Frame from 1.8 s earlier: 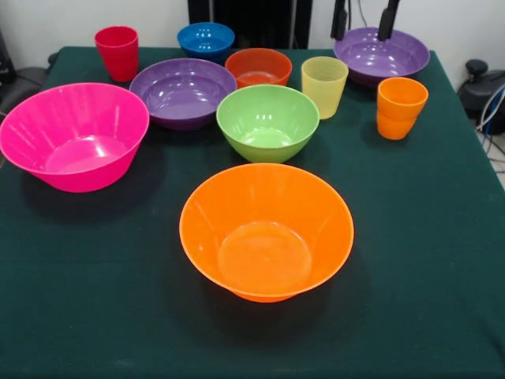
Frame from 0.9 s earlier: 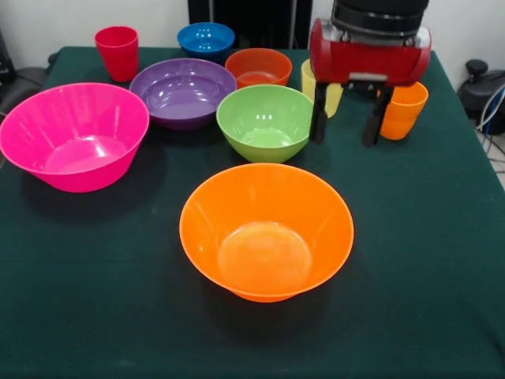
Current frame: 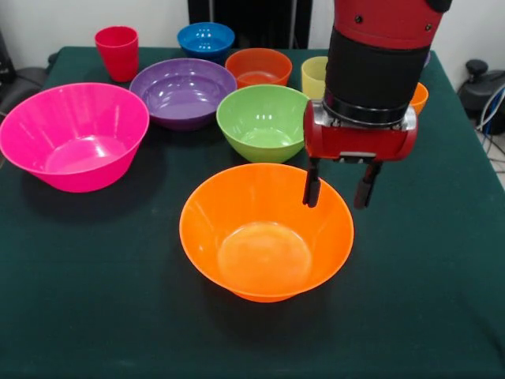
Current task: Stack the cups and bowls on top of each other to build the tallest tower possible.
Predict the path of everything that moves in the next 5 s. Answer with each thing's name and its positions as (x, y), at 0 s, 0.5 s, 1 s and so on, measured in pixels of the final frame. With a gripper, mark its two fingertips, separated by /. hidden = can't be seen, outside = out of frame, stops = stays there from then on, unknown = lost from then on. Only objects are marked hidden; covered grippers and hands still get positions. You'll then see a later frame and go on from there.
gripper: (357, 208)/(320, 206) (354, 210)/(318, 208) (347, 210)/(310, 208) (344, 220)/(309, 217) (351, 224)/(318, 221) (350, 224)/(317, 220) (351, 223)/(318, 219) (371, 222)/(336, 218) (396, 225)/(360, 221) (391, 226)/(356, 222) (388, 235)/(353, 231)

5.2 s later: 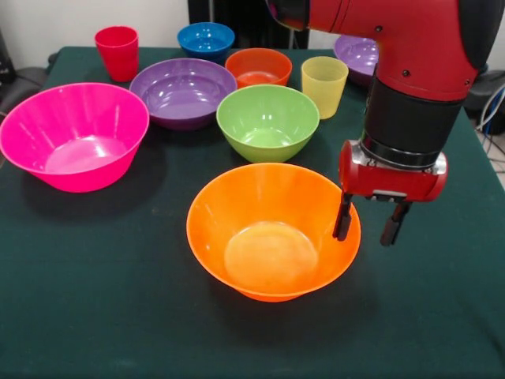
large orange bowl: (274, 231) (274, 231) (273, 233) (271, 237) (275, 238) (283, 240) (299, 242) (341, 213) (362, 198) (375, 202) (408, 206)
gripper: (382, 246)/(348, 241) (376, 253)/(342, 248) (356, 249)/(354, 249) (355, 248)/(353, 248) (356, 239)/(355, 239) (366, 234)/(366, 234) (379, 229)/(379, 229) (408, 194)/(408, 194) (416, 173)/(416, 173) (426, 174)/(426, 174) (462, 169)/(462, 169)

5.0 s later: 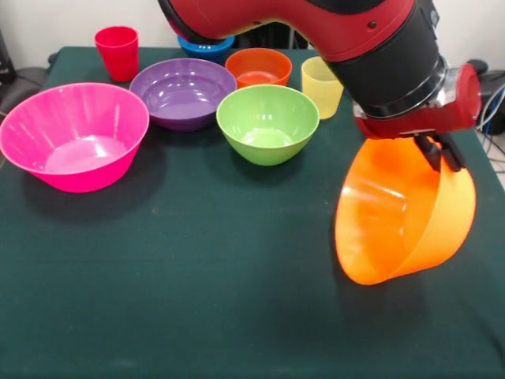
large orange bowl: (405, 205) (436, 218) (445, 238) (447, 244) (441, 236) (430, 228) (417, 224) (398, 227) (327, 261) (288, 293) (287, 286)
gripper: (452, 171)/(452, 171) (482, 180)/(482, 180) (497, 207)/(497, 207) (492, 220)/(492, 220) (463, 217)/(463, 217) (435, 200)/(435, 200) (405, 202)/(405, 202) (380, 217)/(380, 217) (345, 240)/(345, 240) (318, 256)/(318, 256) (321, 247)/(321, 247)

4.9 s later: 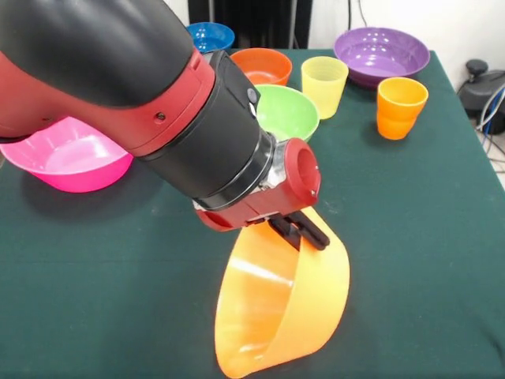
large orange bowl: (282, 289) (306, 272) (376, 238) (427, 250) (438, 261) (445, 266) (440, 262) (422, 252) (404, 253) (389, 259) (380, 261)
gripper: (319, 248)/(319, 248) (346, 223)/(346, 223) (392, 189)/(392, 189) (448, 201)/(448, 201) (475, 216)/(475, 216) (485, 232)/(485, 232) (468, 236)/(468, 236) (418, 215)/(418, 215) (384, 220)/(384, 220) (360, 235)/(360, 235) (349, 241)/(349, 241)

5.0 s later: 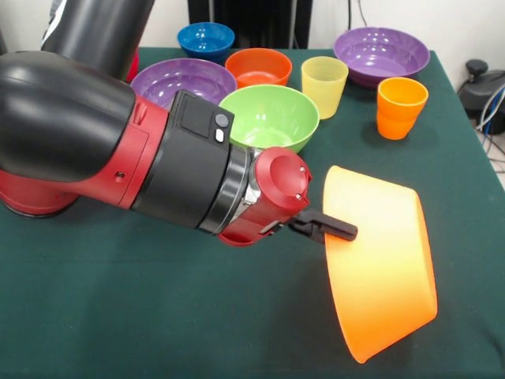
large orange bowl: (380, 261) (380, 256) (372, 250) (364, 245) (366, 248) (372, 256) (372, 268) (364, 274) (320, 284) (327, 291) (327, 291)
gripper: (349, 241)/(349, 241) (351, 227)/(351, 227) (336, 215)/(336, 215) (326, 210)/(326, 210) (338, 219)/(338, 219) (342, 238)/(342, 238) (344, 260)/(343, 261) (310, 274)/(282, 295) (269, 295)/(244, 310) (267, 310)/(241, 325) (236, 327)/(201, 347)

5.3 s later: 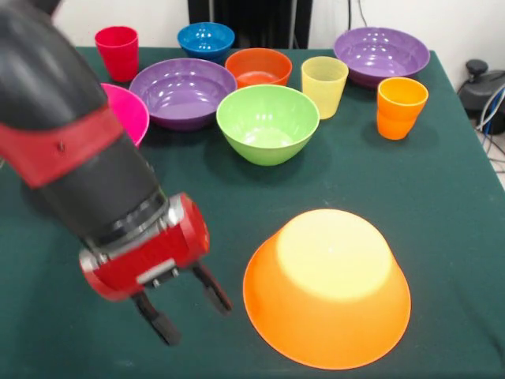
gripper: (226, 315)/(189, 336) (228, 254)/(186, 276) (248, 249)/(210, 263) (246, 230)/(209, 239) (216, 229)/(178, 234) (186, 241)/(149, 244) (181, 249)/(147, 251) (177, 248)/(145, 250) (196, 223)/(163, 225) (227, 189)/(187, 190) (299, 153)/(260, 150)

